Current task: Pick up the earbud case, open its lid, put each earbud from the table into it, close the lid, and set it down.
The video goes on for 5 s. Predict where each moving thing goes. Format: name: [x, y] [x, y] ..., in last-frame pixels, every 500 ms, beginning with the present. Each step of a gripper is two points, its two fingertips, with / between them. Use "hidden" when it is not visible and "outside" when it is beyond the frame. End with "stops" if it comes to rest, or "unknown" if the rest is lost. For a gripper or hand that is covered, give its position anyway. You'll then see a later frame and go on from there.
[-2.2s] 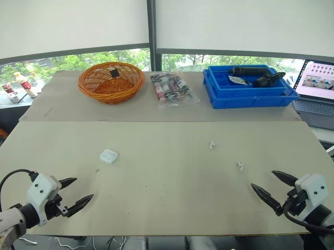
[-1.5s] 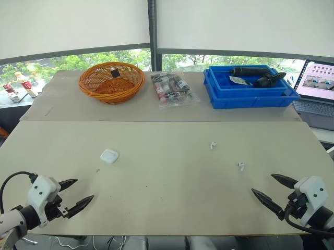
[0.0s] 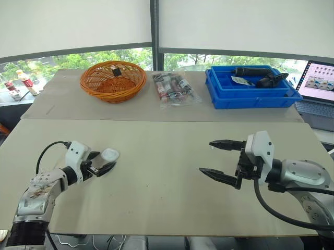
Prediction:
white earbud case: [110, 156] [112, 154] [120, 153] [160, 158] [177, 157] [179, 157] [179, 157] [184, 163] [189, 174] [187, 174] [185, 174]
left gripper: [101, 152]/[116, 162] [106, 149]/[120, 159] [115, 149]/[127, 159] [156, 150]/[163, 166] [175, 147]/[177, 168] [177, 146]/[178, 169] [178, 146]/[180, 171] [170, 151]/[175, 178] [170, 165]/[172, 189] [184, 164]/[186, 186] [183, 169]/[186, 179]
right gripper: [199, 169]/[209, 144] [197, 171]/[206, 146] [195, 173]/[206, 149] [188, 172]/[200, 156] [174, 168]/[185, 159] [173, 167]/[183, 160] [174, 167]/[184, 162] [179, 171]/[188, 165] [188, 182]/[193, 172] [187, 182]/[191, 171] [188, 183]/[191, 170]

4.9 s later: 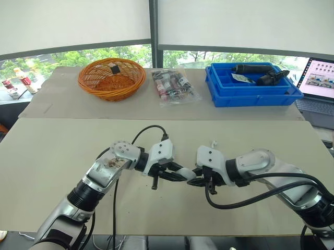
white earbud case: [186, 174] [181, 173] [181, 165] [182, 168] [177, 163] [168, 152] [158, 149] [155, 148] [158, 148] [159, 149] [160, 150]
left gripper: [185, 169]/[187, 179] [178, 168]/[182, 178] [178, 161]/[184, 170] [178, 166]/[184, 176] [172, 163]/[179, 171] [162, 153]/[172, 158] [153, 151]/[163, 155] [151, 151]/[160, 154] [153, 151]/[162, 154] [155, 151]/[164, 155] [156, 151]/[165, 156]
right gripper: [187, 183]/[190, 171] [192, 183]/[194, 164] [188, 173]/[191, 151] [186, 166]/[191, 144] [201, 164]/[211, 145] [225, 167]/[243, 152] [268, 203]/[290, 195] [237, 169]/[261, 159] [205, 141]/[225, 139] [207, 144]/[221, 142] [209, 147]/[216, 145]

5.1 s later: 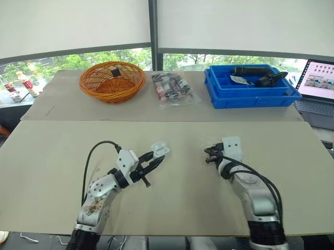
white earbud case: [160, 150] [158, 159] [157, 163] [157, 164] [158, 166] [159, 167] [160, 166] [165, 155] [173, 138] [173, 135] [174, 136]
white earbud: hidden [237, 199] [244, 200] [249, 202] [250, 203] [250, 202] [243, 194] [215, 165] [176, 128] [170, 136] [171, 139]
left gripper: [156, 152]/[165, 156] [154, 161]/[163, 165] [152, 165]/[162, 169] [152, 166]/[161, 170] [153, 167]/[162, 172] [154, 168]/[163, 174] [155, 167]/[165, 172] [161, 157]/[170, 161] [168, 141]/[178, 145] [169, 138]/[178, 143] [170, 139]/[179, 144]
right gripper: [210, 148]/[215, 146] [230, 193]/[231, 186] [241, 204]/[240, 197] [246, 207]/[242, 193] [249, 209]/[246, 193] [249, 208]/[248, 196] [241, 197]/[241, 191] [213, 164]/[214, 159] [174, 122]/[178, 120] [168, 132]/[173, 129] [170, 137]/[177, 133]

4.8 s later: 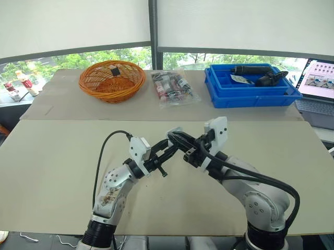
white earbud case: [174, 136] [174, 135] [161, 141] [158, 143] [158, 143] [159, 144] [160, 145] [161, 147] [160, 152] [158, 156] [159, 157]
white earbud: [171, 139] [171, 139] [158, 144] [156, 147] [156, 147] [157, 148] [158, 149] [158, 151] [157, 155] [156, 160] [157, 160]
white earbud: hidden hidden [243, 167] [243, 167] [243, 167] [243, 167] [243, 167] [237, 166] [242, 182] [256, 210] [256, 208]
left gripper: [171, 139]/[180, 144] [170, 139]/[178, 144] [156, 143]/[166, 146] [153, 146]/[163, 149] [153, 146]/[163, 149] [154, 146]/[164, 150] [155, 147]/[165, 150] [156, 150]/[166, 153] [155, 154]/[165, 157] [153, 158]/[163, 162] [154, 159]/[164, 162]
right gripper: [168, 135]/[172, 132] [174, 141]/[184, 135] [236, 169]/[248, 164] [265, 206]/[289, 198] [245, 182]/[269, 177] [233, 167]/[256, 165] [236, 166]/[248, 164] [234, 167]/[239, 163] [239, 184]/[241, 179] [253, 214]/[251, 207] [255, 213]/[253, 204]

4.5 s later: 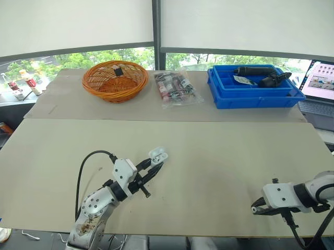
white earbud case: [158, 156] [159, 157] [160, 157] [161, 158] [161, 158] [162, 156] [168, 147] [178, 137] [177, 135] [179, 138] [183, 144]
white earbud: [156, 160] [157, 160] [158, 161] [159, 161] [159, 161] [160, 160] [166, 150] [175, 141] [175, 138] [176, 141] [179, 147]
white earbud: [256, 210] [256, 208] [257, 207] [257, 205] [256, 204] [247, 193] [210, 148] [186, 123] [183, 129] [184, 136] [187, 145]
left gripper: [153, 158]/[163, 162] [154, 159]/[164, 162] [155, 159]/[165, 163] [156, 159]/[166, 164] [156, 159]/[166, 164] [157, 158]/[167, 162] [164, 149]/[174, 153] [173, 140]/[183, 144] [173, 137]/[183, 142] [175, 140]/[185, 145] [177, 146]/[187, 151]
right gripper: [253, 214]/[251, 207] [255, 213]/[253, 204] [257, 213]/[255, 201] [259, 212]/[256, 198] [256, 209]/[255, 199] [246, 196]/[245, 190] [206, 149]/[209, 143] [181, 123]/[186, 118] [179, 128]/[184, 123] [191, 130]/[199, 121] [211, 128]/[225, 116]

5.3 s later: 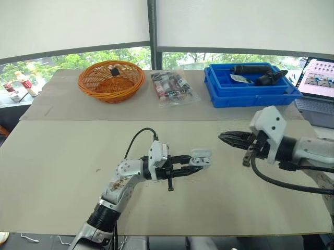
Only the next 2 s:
white earbud case: [200, 159] [198, 161] [199, 164] [198, 163] [193, 161]
right gripper: [218, 136]/[221, 134] [205, 167]/[208, 165] [200, 162]/[203, 159] [201, 158]/[204, 156] [208, 162]/[211, 160]

